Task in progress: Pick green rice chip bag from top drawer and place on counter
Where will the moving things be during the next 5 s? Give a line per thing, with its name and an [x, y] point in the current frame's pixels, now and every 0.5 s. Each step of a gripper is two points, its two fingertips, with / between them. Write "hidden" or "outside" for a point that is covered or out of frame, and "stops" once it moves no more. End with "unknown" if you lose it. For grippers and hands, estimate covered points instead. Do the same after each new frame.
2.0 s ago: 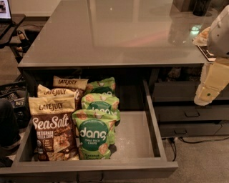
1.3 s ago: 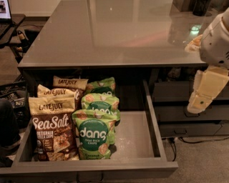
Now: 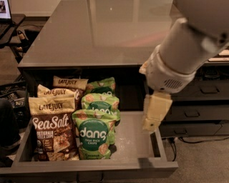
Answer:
robot gripper: [148, 131]/[141, 71] [133, 138]/[129, 82] [128, 140]/[125, 87] [117, 147]/[116, 95] [103, 151]/[106, 104] [100, 145]/[103, 102] [97, 140]/[100, 100] [93, 135]/[96, 100] [93, 130]/[95, 110] [95, 124]/[96, 118] [97, 121]/[98, 116]

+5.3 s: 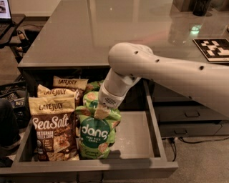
green dang rice chip bag: [96, 132] [100, 124] [102, 112] [103, 99] [102, 86] [100, 74] [99, 69] [95, 58] [92, 49] [89, 41] [88, 38]
robot gripper: [98, 119]/[100, 114] [102, 113]/[104, 108] [105, 102]/[106, 98] [105, 89]/[107, 84] [103, 75]/[105, 71] [102, 61]/[103, 57] [100, 56]/[102, 52] [96, 45]/[98, 41] [93, 35]/[94, 32] [90, 26]/[91, 23] [89, 23]/[90, 20]

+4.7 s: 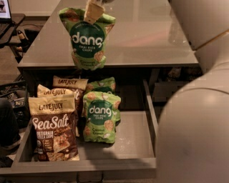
green dang rice chip bag: [88, 38] [88, 38] [88, 38] [89, 38] [89, 38] [88, 39] [85, 33] [82, 27] [81, 30] [81, 32] [81, 33]
robot gripper: [89, 23]/[90, 20] [89, 23]/[91, 20] [90, 24]/[91, 20] [90, 24]/[91, 21] [90, 24]/[91, 20] [89, 24]/[91, 20] [86, 18]/[87, 15] [82, 15]/[83, 12] [81, 17]/[82, 14] [80, 20]/[81, 16] [80, 21]/[81, 17]

